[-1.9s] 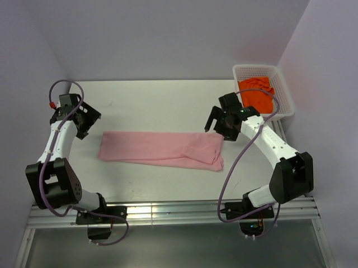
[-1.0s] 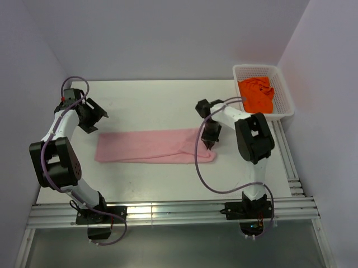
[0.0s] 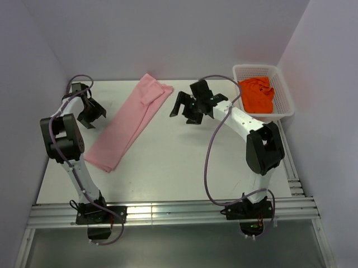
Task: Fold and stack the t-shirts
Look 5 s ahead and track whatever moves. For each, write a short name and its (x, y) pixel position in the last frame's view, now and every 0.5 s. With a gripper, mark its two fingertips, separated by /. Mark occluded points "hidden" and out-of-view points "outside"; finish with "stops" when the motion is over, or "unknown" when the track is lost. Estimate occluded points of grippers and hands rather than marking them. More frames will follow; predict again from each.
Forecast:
pink t-shirt: (130, 123) (138, 126) (151, 129) (153, 129) (153, 129) (153, 129) (153, 129) (153, 130) (154, 124) (155, 116) (156, 113)
robot's left gripper: (95, 127)/(105, 117) (121, 136)/(132, 128) (138, 137)/(150, 128) (122, 141)/(136, 131) (124, 162)/(137, 154) (127, 172)/(139, 164) (131, 173)/(140, 167) (138, 170)/(138, 170) (140, 157)/(140, 157) (140, 129)/(140, 129) (130, 111)/(142, 100)
robot's right gripper: (171, 115)/(186, 121) (197, 119)/(212, 127) (203, 123)/(218, 131) (190, 131)/(206, 136) (174, 150)/(191, 152) (162, 168)/(179, 167) (164, 174)/(167, 174) (167, 174)/(167, 174) (170, 160)/(170, 160) (168, 123)/(168, 123) (176, 112)/(192, 117)

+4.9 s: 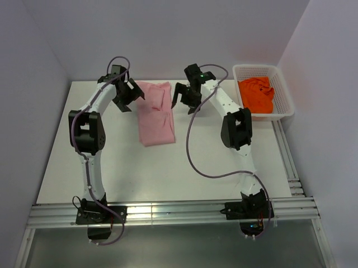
pink t-shirt: (156, 113) (156, 113) (156, 113) (155, 115) (158, 123) (158, 131) (157, 128) (157, 127) (157, 127) (160, 123) (137, 106)
robot's left gripper: (132, 110)/(144, 99) (130, 141)/(143, 130) (136, 147)/(148, 136) (141, 143)/(147, 137) (146, 146)/(146, 146) (143, 145)/(143, 145) (136, 111)/(147, 98) (132, 121)/(144, 108) (132, 135)/(145, 124) (148, 124)/(148, 124) (129, 100)/(129, 100)
robot's right gripper: (171, 108)/(187, 114) (172, 128)/(188, 132) (167, 135)/(181, 138) (167, 141)/(169, 142) (173, 150)/(173, 150) (176, 145)/(176, 145) (165, 102)/(181, 108) (185, 114)/(200, 122) (193, 126)/(209, 133) (204, 127)/(220, 135) (206, 128)/(222, 136)

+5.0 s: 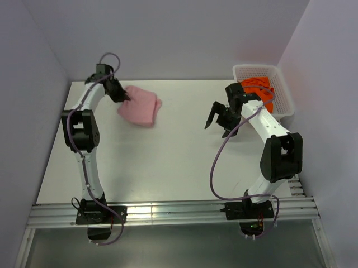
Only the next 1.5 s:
pink t-shirt: (139, 107) (96, 100) (87, 98) (87, 98)
robot's left gripper: (129, 100)/(129, 100) (74, 92)/(84, 81) (66, 94)/(76, 81) (119, 113)/(136, 104)
robot's right gripper: (206, 128)/(222, 136) (209, 128)/(226, 136) (208, 123)/(225, 131) (214, 117)/(232, 121)

